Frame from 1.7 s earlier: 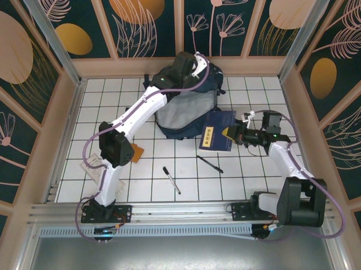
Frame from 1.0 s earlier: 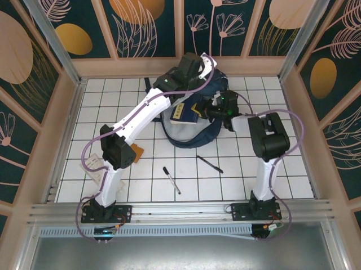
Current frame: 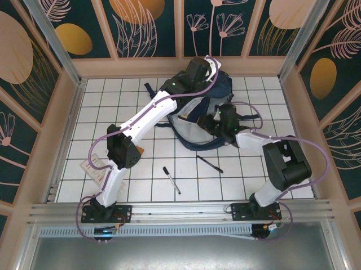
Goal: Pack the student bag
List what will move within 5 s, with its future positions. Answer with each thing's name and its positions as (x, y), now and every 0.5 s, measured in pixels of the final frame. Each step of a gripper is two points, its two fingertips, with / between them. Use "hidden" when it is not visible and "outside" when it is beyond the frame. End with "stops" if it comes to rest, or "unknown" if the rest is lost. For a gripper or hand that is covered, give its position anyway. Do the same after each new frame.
robot's left gripper: (205, 75)/(205, 75) (206, 75)/(206, 75) (207, 80)/(207, 80) (207, 79)/(207, 79) (207, 78)/(207, 78) (204, 77)/(206, 79) (170, 91)/(181, 95) (153, 106)/(164, 106) (160, 110)/(160, 110) (171, 123)/(171, 123) (177, 125)/(177, 125)
robot's right gripper: (198, 122)/(201, 124) (195, 126)/(195, 126) (211, 109)/(211, 109) (207, 111)/(207, 111) (188, 113)/(188, 113) (199, 117)/(201, 118) (206, 129)/(210, 130) (199, 134)/(203, 135) (208, 127)/(211, 127) (219, 115)/(224, 117) (183, 140)/(189, 140)

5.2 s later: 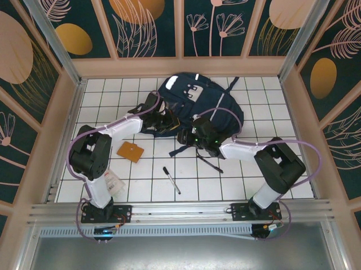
navy blue backpack: (197, 107) (197, 107) (199, 107) (194, 107) (193, 106) (191, 106) (190, 106) (192, 106) (193, 105) (190, 104) (188, 104)
robot's left gripper: (178, 125)/(178, 125) (178, 123)/(178, 123) (180, 120)/(180, 120) (174, 118)/(174, 118) (162, 115)/(162, 115) (146, 112)/(154, 108) (171, 126)/(181, 120) (165, 123)/(165, 123) (154, 123)/(162, 120) (172, 130)/(180, 124) (172, 131)/(175, 128)
robot's right gripper: (179, 136)/(186, 137) (177, 131)/(184, 131) (187, 131)/(187, 131) (199, 136)/(200, 136) (209, 141)/(209, 141) (195, 144)/(195, 144) (187, 143)/(187, 143) (194, 146)/(194, 146) (203, 143)/(203, 143) (184, 143)/(185, 143) (178, 144)/(178, 144)

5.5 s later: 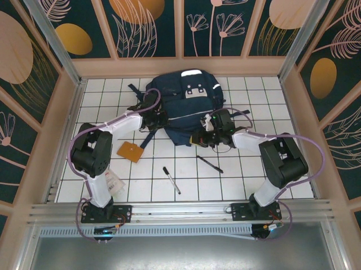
robot's left gripper: (164, 124)/(164, 124) (142, 118)/(150, 115) (154, 132)/(163, 126) (155, 132)/(155, 132) (141, 123)/(141, 123) (148, 122)/(159, 118) (154, 135)/(163, 129) (150, 137)/(161, 130) (152, 138)/(154, 136) (149, 132)/(149, 132) (142, 131)/(142, 131)
robot's right gripper: (191, 142)/(191, 142) (184, 144)/(184, 144) (171, 146)/(172, 146) (179, 145)/(179, 145) (195, 142)/(195, 142) (188, 142)/(189, 142) (182, 146)/(182, 146) (182, 145)/(182, 145) (180, 147)/(181, 147) (194, 141)/(194, 142) (211, 137)/(213, 138)

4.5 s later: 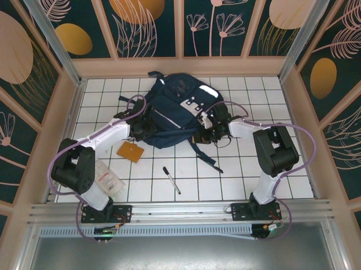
robot's left gripper: (149, 132)/(149, 132) (142, 131)/(142, 131) (173, 116)/(183, 118) (190, 128)/(197, 138) (190, 135)/(191, 138) (190, 131)/(190, 131) (190, 130)/(190, 130) (188, 128)/(188, 128) (188, 129)/(188, 129) (184, 108)/(191, 117) (194, 116)/(201, 125)
robot's right gripper: (193, 142)/(194, 142) (211, 137)/(213, 138) (216, 127)/(223, 128) (224, 132)/(231, 134) (222, 132)/(229, 134) (215, 133)/(222, 130) (209, 131)/(213, 128) (211, 126)/(211, 126) (217, 125)/(217, 125) (233, 117)/(239, 117) (247, 115)/(265, 122)

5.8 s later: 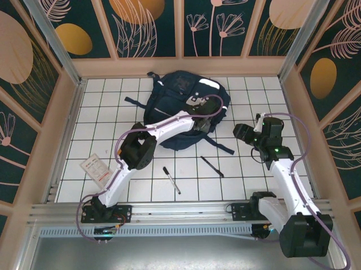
navy blue backpack: (186, 109) (188, 110) (189, 111) (189, 112) (190, 112) (190, 112) (191, 111) (193, 110) (195, 108) stops
robot's left gripper: (197, 122)/(199, 122) (200, 114)/(200, 114) (204, 116)/(204, 116) (204, 116)/(204, 116) (205, 116)/(205, 116) (205, 114)/(205, 114) (206, 112)/(206, 112) (207, 106)/(207, 106) (211, 99)/(211, 99) stops
robot's right gripper: (236, 128)/(247, 133) (224, 120)/(235, 123) (215, 115)/(222, 115) (212, 120)/(218, 119) (213, 120)/(214, 119) (212, 119)/(212, 119) (204, 131)/(204, 131) (195, 136)/(195, 136) (196, 137)/(200, 138) (206, 119)/(211, 123) (202, 116)/(202, 116)

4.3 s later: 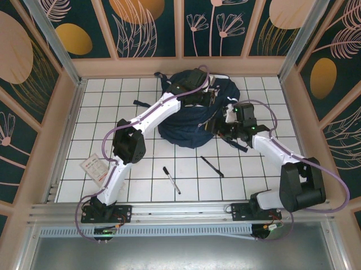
navy blue backpack: (196, 107) (196, 107) (196, 107) (196, 106) (196, 106) (196, 107) (199, 107) (202, 109) (204, 112) (206, 113) (206, 114)
robot's left gripper: (211, 99)/(211, 99) (211, 99)/(211, 99) (199, 95)/(206, 97) (189, 128)/(196, 130) (189, 123)/(196, 125) (194, 127)/(194, 127) (180, 127)/(180, 127) (198, 127)/(198, 127) (179, 124)/(179, 124) (198, 127)/(198, 127) (177, 119)/(177, 119)
robot's right gripper: (205, 128)/(211, 131) (202, 116)/(206, 119) (201, 116)/(201, 117) (199, 115)/(199, 115) (198, 116)/(198, 116) (199, 117)/(199, 117) (213, 113)/(215, 116) (201, 118)/(205, 124) (213, 115)/(215, 118) (198, 119)/(203, 127) (201, 122)/(201, 122)

